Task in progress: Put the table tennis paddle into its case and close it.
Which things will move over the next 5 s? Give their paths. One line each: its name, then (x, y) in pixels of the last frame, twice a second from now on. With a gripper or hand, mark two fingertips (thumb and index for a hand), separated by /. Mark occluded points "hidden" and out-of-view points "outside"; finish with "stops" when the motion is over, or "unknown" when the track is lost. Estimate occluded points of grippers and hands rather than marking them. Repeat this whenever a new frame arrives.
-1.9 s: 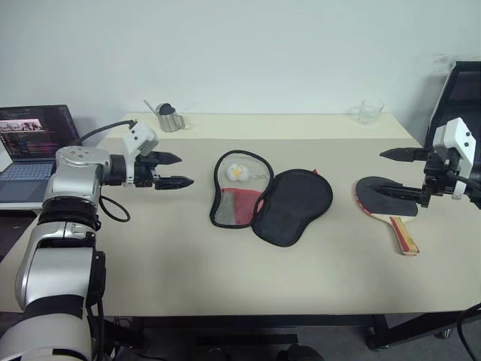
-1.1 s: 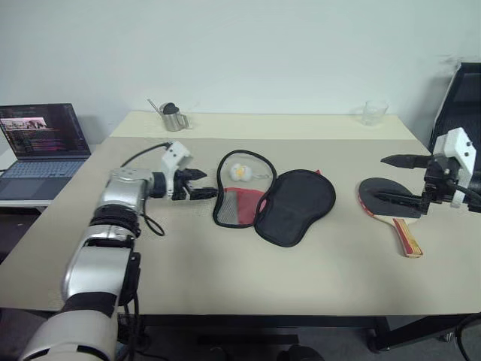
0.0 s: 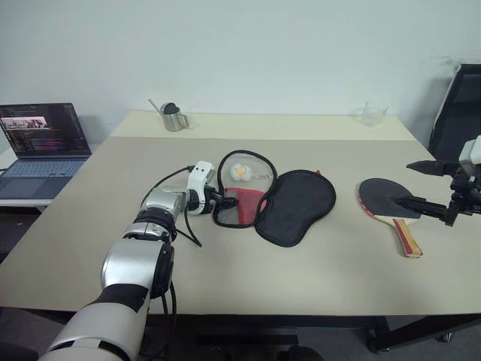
red and black paddle case: (272, 200) (276, 200) (268, 193) (261, 183) (277, 184) (282, 189) (286, 193) stops
table tennis paddle: (390, 208) (390, 208) (390, 208) (390, 208) (390, 208) (390, 208) (390, 208) (390, 208) (390, 208) (389, 208) (378, 197)
left gripper: (224, 195)/(238, 202) (228, 196)/(234, 198) (222, 190)/(225, 201) (220, 186)/(227, 195) (240, 192)/(248, 199) (243, 198)/(251, 208) (247, 197)/(258, 202) (212, 199)/(221, 210) (239, 184)/(242, 199) stops
right gripper: (406, 166)/(393, 199) (404, 165)/(389, 197) (398, 166)/(384, 198) (394, 166)/(383, 200) (393, 169)/(383, 203) (395, 171)/(383, 205) (395, 174)/(384, 207) (416, 178)/(389, 196) (403, 208)/(385, 222) (405, 222)/(388, 227) (387, 213)/(376, 216)

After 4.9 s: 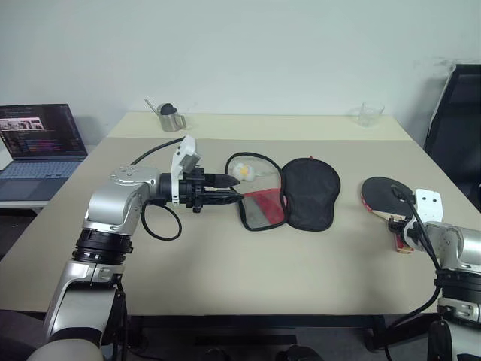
red and black paddle case: (286, 193) (286, 193) (286, 193) (286, 193) (286, 193) (286, 193) (286, 193) (286, 193) (287, 192) (293, 188) (300, 186)
table tennis paddle: (391, 206) (325, 163) (312, 164) (311, 177) (309, 184) stops
left gripper: (240, 182)/(244, 196) (239, 181)/(244, 196) (237, 183)/(243, 198) (235, 186)/(240, 200) (234, 187)/(239, 202) (235, 187)/(240, 202) (230, 182)/(238, 195) (219, 184)/(228, 194) (220, 184)/(231, 192) (236, 165)/(247, 172) (246, 152)/(258, 158)
right gripper: (401, 221)/(389, 224) (335, 182)/(324, 184) (321, 183)/(310, 185) (319, 193)/(309, 196) (317, 199)/(307, 202) (316, 198)/(305, 201) (316, 192)/(295, 194) (325, 179)/(303, 181) (345, 168)/(326, 170) (404, 152)/(388, 153) (446, 148)/(429, 148)

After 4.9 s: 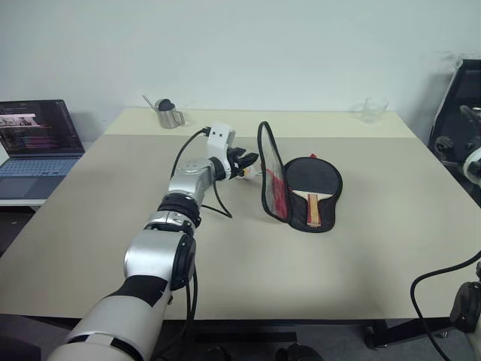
red and black paddle case: (299, 185) (304, 188) (309, 190) (312, 193) (309, 192) (308, 193) (308, 208) (306, 239) (306, 254) stops
table tennis paddle: (311, 186) (313, 185) (314, 185) (314, 185) (310, 185) (309, 186) (309, 200) (306, 228) (304, 241) stops
white and yellow zipper charm: (244, 171) (245, 171) (246, 171) (246, 171) (243, 171) (243, 171) (248, 173) (259, 180) (265, 189) stops
left gripper: (247, 150)/(259, 156) (243, 159)/(253, 168) (240, 168)/(246, 180) (236, 177)/(240, 192) (231, 181)/(235, 196) (227, 179)/(232, 193) (228, 178)/(233, 193) (233, 178)/(236, 192) (235, 176)/(238, 190) (235, 174)/(241, 187) (241, 176)/(251, 185)
right gripper: (453, 144)/(436, 143) (419, 167)/(399, 167) (384, 190)/(362, 190) (352, 211)/(330, 211) (332, 214)/(318, 216) (324, 215)/(315, 218) (324, 234)/(316, 238) (328, 270)/(321, 275) (332, 275)/(326, 286) (339, 235)/(328, 254) (325, 205)/(308, 220)

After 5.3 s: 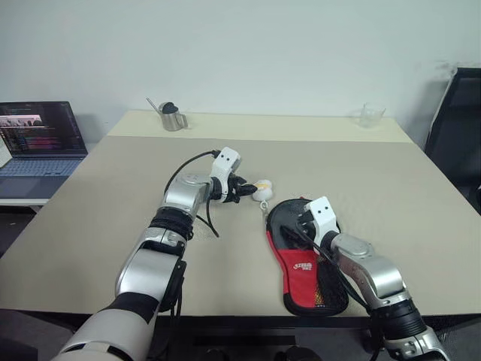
white VR controller: hidden hidden hidden hidden (5, 136) (17, 141) (35, 146) (53, 149) (75, 142) (93, 158) (56, 166)
left gripper: (247, 181)/(258, 189) (250, 187)/(261, 196) (256, 185)/(270, 192) (265, 189)/(276, 194) (271, 192)/(275, 195) (283, 191)/(286, 194) (298, 189)/(302, 193) (302, 190)/(305, 194) (294, 188)/(297, 192) (301, 191)/(304, 195) (301, 193)/(304, 196)
right gripper: (296, 218)/(280, 228) (294, 218)/(277, 228) (294, 218)/(277, 228) (295, 220)/(277, 230) (297, 222)/(280, 231) (300, 225)/(283, 235) (303, 229)/(286, 238) (305, 232)/(288, 242) (307, 235)/(289, 245) stops
human hand: outside outside outside outside outside (9, 151)/(22, 142) (22, 159)/(44, 126) (49, 161)/(64, 129) (80, 153)/(78, 123) (86, 179)/(110, 141) (51, 181)/(103, 155)

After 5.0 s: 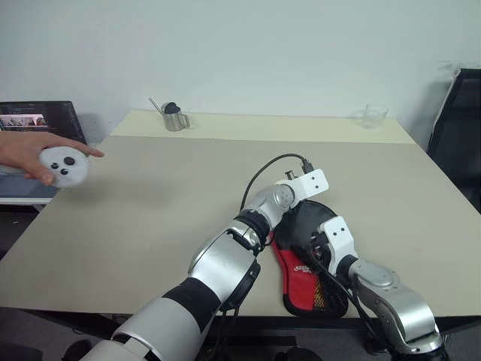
white VR controller: (56, 166) hidden hidden hidden hidden hidden hidden hidden hidden (3, 150) hidden
left gripper: (301, 193)/(304, 196) (274, 186)/(281, 193) (265, 171)/(274, 185) (298, 200)/(305, 215) (300, 217)/(310, 231) (308, 221)/(319, 232) (311, 224)/(323, 233) (304, 225)/(316, 235) (302, 224)/(313, 234) stops
right gripper: (309, 237)/(291, 247) (320, 218)/(302, 234) (353, 213)/(338, 237) (362, 195)/(347, 220) (354, 159)/(335, 177) (322, 165)/(307, 175) (295, 176)/(282, 180) (284, 184)/(272, 191) (288, 181)/(280, 185) (295, 177)/(287, 181) (289, 177)/(278, 181)
human hand: (51, 181)/(103, 155) outside outside outside outside outside outside (8, 168)/(1, 185) (17, 165)/(6, 187) (20, 167)/(7, 188) (14, 167)/(4, 181)

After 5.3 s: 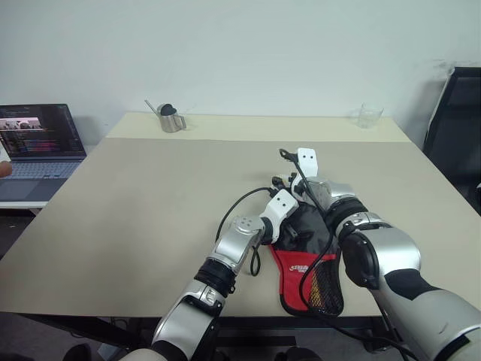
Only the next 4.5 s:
red and black paddle case: (308, 257) (308, 257) (309, 257) (309, 257) (310, 257) (311, 258) (313, 259) (317, 260) stops
table tennis paddle: (308, 244) (308, 244) (309, 245) (310, 245) (311, 245) (312, 245) (314, 246) (317, 248) stops
white and yellow zipper charm: (280, 183) (279, 183) (286, 181) (294, 180) (303, 176) (322, 172) (343, 183) (353, 190) (361, 197) (369, 202)
white VR controller: hidden (4, 157) (7, 157) (12, 158) (17, 157) (24, 168) (23, 206) (8, 242) hidden hidden
left gripper: (301, 224)/(313, 235) (299, 224)/(310, 234) (299, 224)/(310, 234) (300, 224)/(311, 234) (301, 224)/(311, 234) (303, 223)/(314, 233) (307, 223)/(318, 234) (312, 227)/(323, 237) (315, 228)/(326, 239) (317, 230)/(329, 241)
right gripper: (286, 178)/(272, 180) (278, 184)/(265, 186) (283, 183)/(272, 185) (291, 180)/(283, 181) (299, 177)/(293, 177) (317, 174)/(311, 174) (337, 182)/(331, 182) (349, 191)/(343, 191) (357, 199)/(351, 201) (366, 207)/(360, 210)
human hand: (11, 168)/(1, 177) (12, 173)/(3, 190) (21, 174)/(11, 191) (32, 173)/(20, 189) (44, 172)/(30, 187) (59, 181)/(50, 174) (55, 221)/(50, 213) (21, 266)/(16, 275) outside outside

